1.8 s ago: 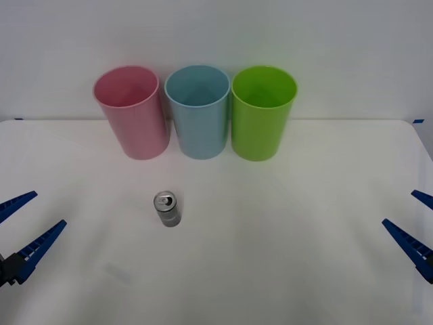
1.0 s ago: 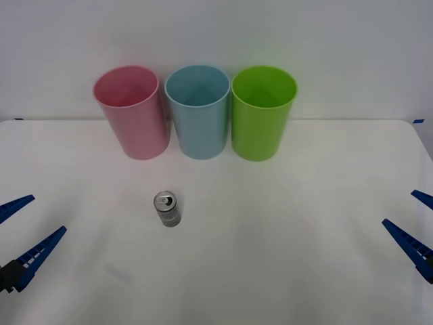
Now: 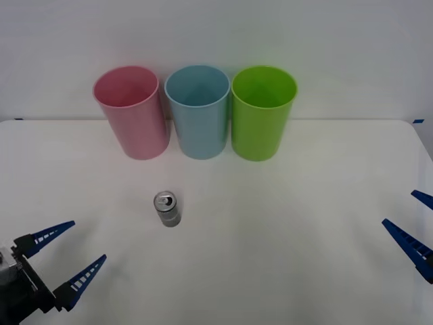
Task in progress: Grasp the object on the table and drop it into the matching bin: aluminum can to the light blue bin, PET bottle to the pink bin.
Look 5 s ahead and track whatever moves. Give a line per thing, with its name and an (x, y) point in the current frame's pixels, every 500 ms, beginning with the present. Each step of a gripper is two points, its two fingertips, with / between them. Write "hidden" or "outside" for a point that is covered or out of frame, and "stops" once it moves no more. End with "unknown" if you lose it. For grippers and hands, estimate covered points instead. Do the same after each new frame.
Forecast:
silver aluminum can: (167, 209) (167, 209) (167, 209) (167, 209) (167, 209) (167, 208) (166, 207) (154, 207) (140, 208) (125, 206) (99, 174)
robot's left gripper: (103, 256)/(74, 225) (134, 245)/(104, 218) (157, 236)/(130, 212) (173, 225)/(146, 202) (182, 216)/(155, 194) (188, 212)/(162, 191) (184, 210)/(163, 193) (173, 202)/(171, 200) (165, 202)/(163, 201) (139, 203)/(137, 201) (104, 182)/(102, 180)

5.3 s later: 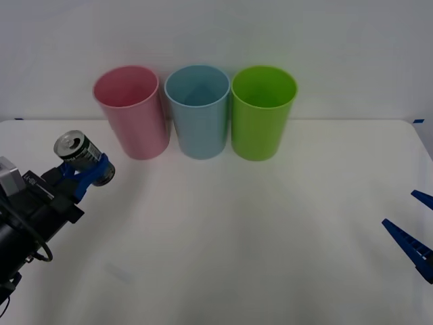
silver aluminum can: (85, 158) (106, 85) (144, 47) (167, 24) (183, 18) (190, 19) (197, 79) hidden hidden hidden hidden
robot's left gripper: (102, 150)/(100, 149) (123, 80)/(120, 79) (159, 43)/(156, 42) (180, 24)/(178, 23) (195, 20)/(192, 18) (201, 21)/(198, 19) (209, 23)/(188, 13) (217, 27)/(181, 10) (203, 41)/(168, 26) (150, 77)/(116, 61) (98, 119)/(64, 101)

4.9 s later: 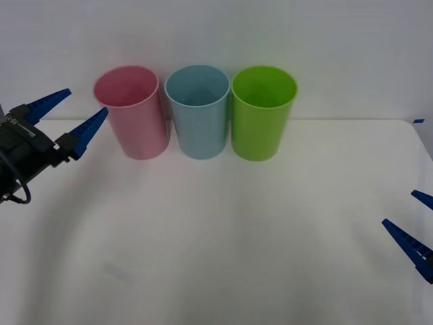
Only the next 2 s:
robot's left gripper: (102, 112)/(68, 94) (68, 167)/(37, 143) (36, 205)/(7, 175) (31, 234)/(4, 203) (38, 240)/(14, 211)

